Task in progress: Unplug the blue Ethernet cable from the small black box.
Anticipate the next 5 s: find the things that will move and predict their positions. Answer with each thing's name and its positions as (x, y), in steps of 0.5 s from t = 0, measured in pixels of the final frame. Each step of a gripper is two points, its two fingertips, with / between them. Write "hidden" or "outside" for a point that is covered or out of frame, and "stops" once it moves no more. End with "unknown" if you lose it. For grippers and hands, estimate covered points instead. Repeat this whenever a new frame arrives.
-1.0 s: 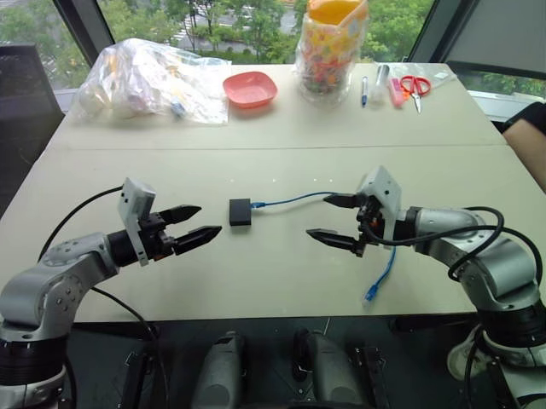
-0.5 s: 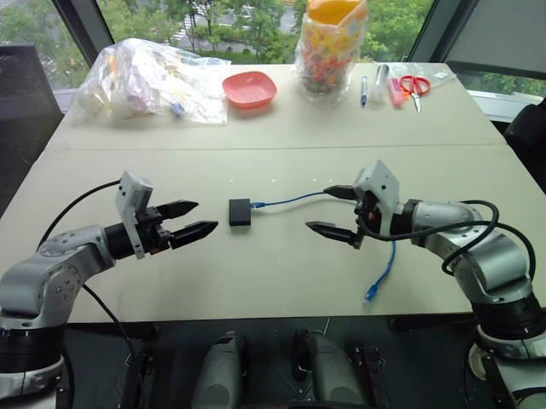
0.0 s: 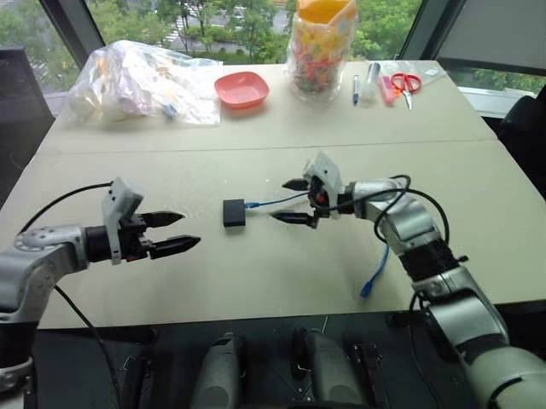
small black box: (234, 213) (231, 214) (243, 185) (244, 157) (242, 148) (245, 148) (251, 136) (257, 148) (250, 147) (227, 136) (272, 152)
blue Ethernet cable: (342, 222) (339, 222) (348, 212) (350, 194) (346, 187) (343, 183) (343, 175) (348, 180) (359, 183) (395, 194) (387, 209)
left gripper: (185, 216)/(201, 239) (183, 221)/(201, 244) (181, 188)/(200, 203) (211, 162)/(220, 170) (241, 148)/(241, 153) (247, 150)/(245, 155) (253, 138)/(252, 144) (259, 150)/(257, 156) (253, 149)/(251, 155) (229, 137)/(229, 145) (271, 151)/(276, 160)
right gripper: (282, 186)/(270, 215) (252, 193)/(243, 217) (258, 176)/(257, 183) (259, 148)/(258, 153) (259, 137)/(258, 144) (301, 128)/(275, 140) (279, 141)/(272, 137) (277, 138)/(272, 134) (293, 136)/(290, 134) (358, 133)/(351, 130) (359, 168)/(338, 164)

